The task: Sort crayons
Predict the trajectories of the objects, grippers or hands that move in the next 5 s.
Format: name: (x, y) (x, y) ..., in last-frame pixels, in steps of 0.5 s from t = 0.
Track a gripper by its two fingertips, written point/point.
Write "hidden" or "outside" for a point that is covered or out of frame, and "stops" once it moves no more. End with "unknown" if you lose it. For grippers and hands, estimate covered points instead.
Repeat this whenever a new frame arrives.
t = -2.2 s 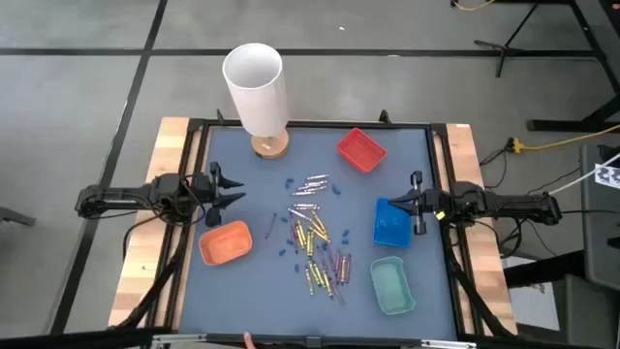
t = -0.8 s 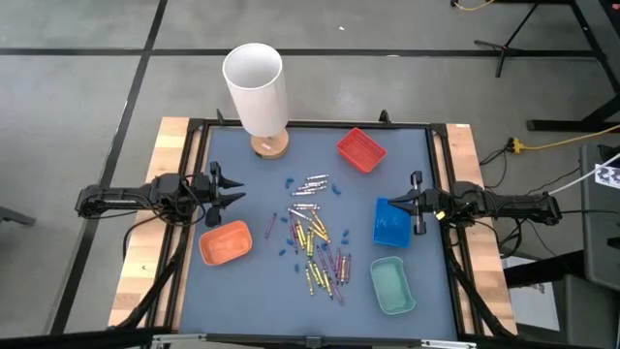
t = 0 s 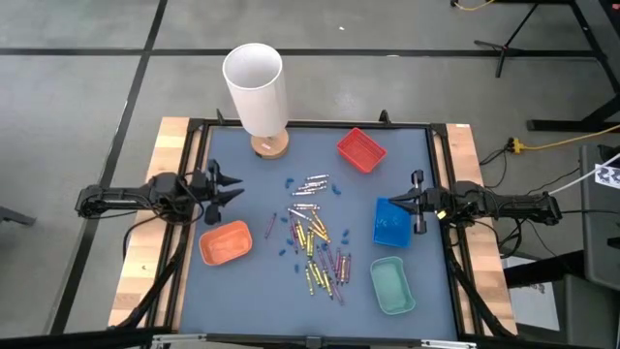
white crayon: (303, 193) (303, 193) (303, 193) (303, 193) (303, 193) (303, 193) (303, 193) (303, 193) (304, 196) (318, 184) (331, 172)
robot's left gripper: (243, 182)/(244, 190) (244, 169)/(245, 178) (278, 168)/(279, 177) (303, 162)/(305, 170) (308, 175)/(309, 183) (299, 188)/(299, 195) (296, 191)/(297, 198) (297, 196)/(297, 202) (297, 199)/(297, 199) (302, 195)/(302, 195) (321, 184)/(321, 184)
robot's right gripper: (388, 202)/(388, 201) (388, 202)/(388, 201) (388, 202)/(388, 201) (388, 202)/(388, 201) (388, 202)/(388, 201) (388, 202)/(388, 201) (388, 203)/(387, 202) (388, 203)/(387, 202) (391, 199)/(391, 197) (410, 187)/(410, 186) (390, 181)/(390, 179)

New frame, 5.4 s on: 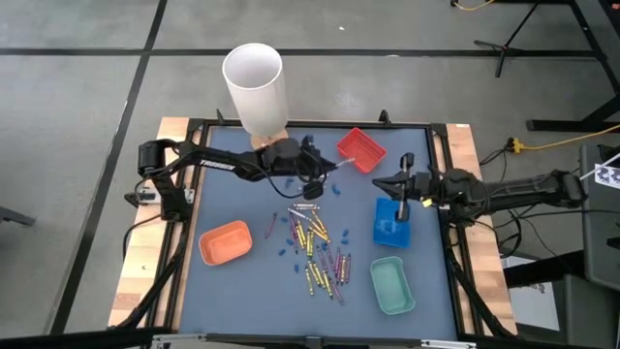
white crayon: (342, 163) (353, 151) (363, 140) (364, 144) (364, 148) stops
robot's left gripper: (338, 165)/(338, 166) (350, 148)/(350, 149) (360, 143)/(360, 144) (358, 142)/(361, 149) (350, 157)/(353, 165) (332, 176)/(332, 183) (312, 210)/(311, 218) (310, 218)/(311, 226) (297, 210)/(300, 217) (298, 204)/(299, 211) (301, 208)/(302, 215)
robot's right gripper: (372, 182)/(372, 181) (370, 179)/(370, 178) (368, 181)/(368, 180) (367, 182)/(367, 180) (367, 189)/(367, 187) (365, 190)/(365, 189) (357, 191)/(357, 189) (357, 180)/(357, 178) (355, 185)/(355, 183) (353, 189)/(353, 187) (353, 190)/(353, 189)

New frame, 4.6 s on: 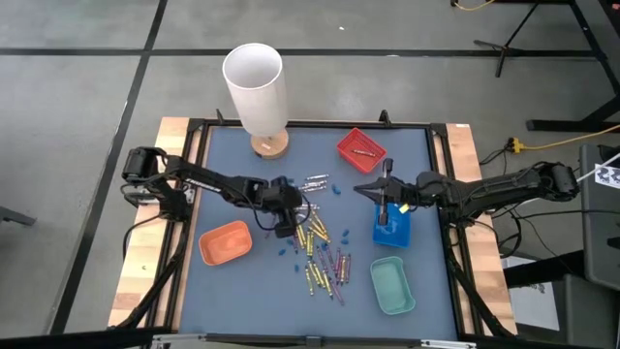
white crayon: (299, 214) (299, 214) (299, 214) (299, 214) (299, 214) (299, 214) (300, 214) (310, 203) (334, 175) (345, 146) (359, 138)
robot's left gripper: (299, 207)/(300, 214) (302, 208)/(302, 215) (301, 206)/(301, 214) (301, 207)/(301, 214) (302, 211)/(302, 218) (301, 214)/(301, 219) (301, 216)/(301, 217) (314, 212)/(314, 212) (341, 168)/(341, 168) (346, 134)/(346, 134) (366, 138)/(366, 138)

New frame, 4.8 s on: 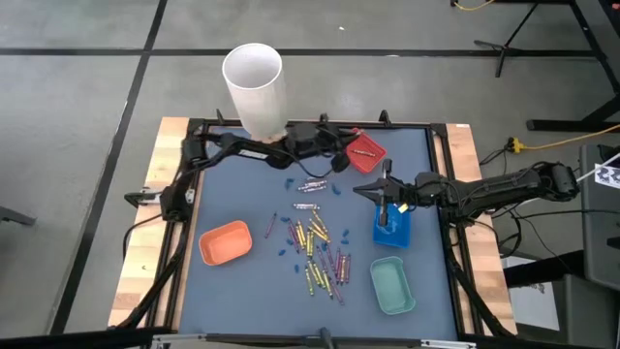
white crayon: (355, 135) (363, 144) (360, 157) stops
robot's left gripper: (359, 136)/(359, 136) (366, 139)/(367, 141) (366, 138)/(370, 145) (349, 149)/(351, 156) (325, 184)/(326, 191) (299, 211)/(299, 219) (296, 227)/(295, 235) stops
robot's right gripper: (353, 190)/(353, 189) (353, 190)/(353, 189) (353, 190)/(353, 189) (353, 193)/(353, 191) (353, 194)/(353, 192) (329, 199)/(330, 187) (317, 202)/(318, 191) (319, 207)/(319, 197) (319, 211)/(319, 202) stops

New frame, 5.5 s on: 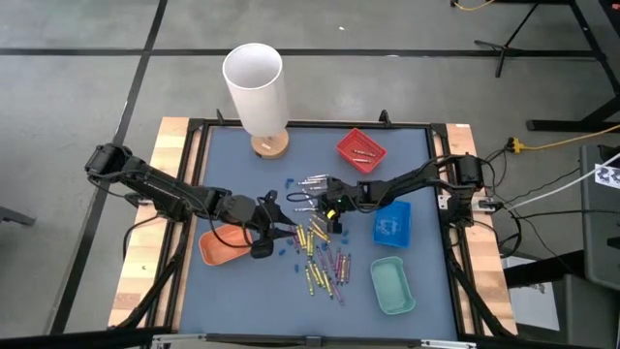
white crayon: (306, 208) (307, 205) (323, 184) hidden hidden hidden hidden hidden hidden hidden (364, 151)
robot's left gripper: (297, 227)/(296, 235) (297, 227)/(296, 235) (297, 227)/(296, 235) (297, 227)/(296, 235) (297, 227)/(296, 235) (297, 227)/(296, 235) (301, 209)/(301, 217) (278, 200)/(282, 207) (275, 208)/(278, 215) (272, 218)/(275, 224) (271, 220)/(275, 226)
robot's right gripper: (318, 209)/(318, 207) (318, 207)/(318, 206) (331, 184)/(331, 182) (362, 156)/(362, 155) (366, 150)/(367, 148) (365, 152)/(368, 146) (360, 158)/(363, 152) (354, 170)/(356, 164) (346, 175)/(347, 169) (334, 190)/(334, 184) (333, 216)/(332, 209)

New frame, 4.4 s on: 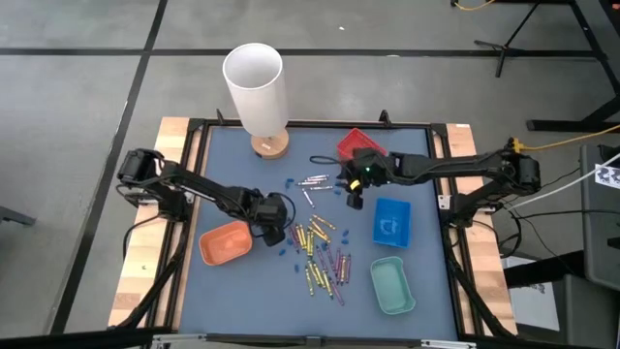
robot's left gripper: (272, 218)/(276, 224) (271, 220)/(275, 226) (272, 222)/(274, 226) (273, 224)/(273, 224) (282, 224)/(282, 224) (278, 232)/(278, 232) (241, 250)/(241, 250) (223, 246)/(224, 247) (234, 242)/(238, 249) stops
robot's right gripper: (335, 186)/(336, 180) (332, 211)/(332, 204) (336, 234)/(334, 227) (339, 245)/(337, 238) (339, 245)/(337, 237) (339, 245)/(337, 237) (339, 245)/(337, 237) (337, 240)/(336, 232) (335, 236)/(334, 229) (326, 228)/(326, 221) (325, 224)/(326, 218)

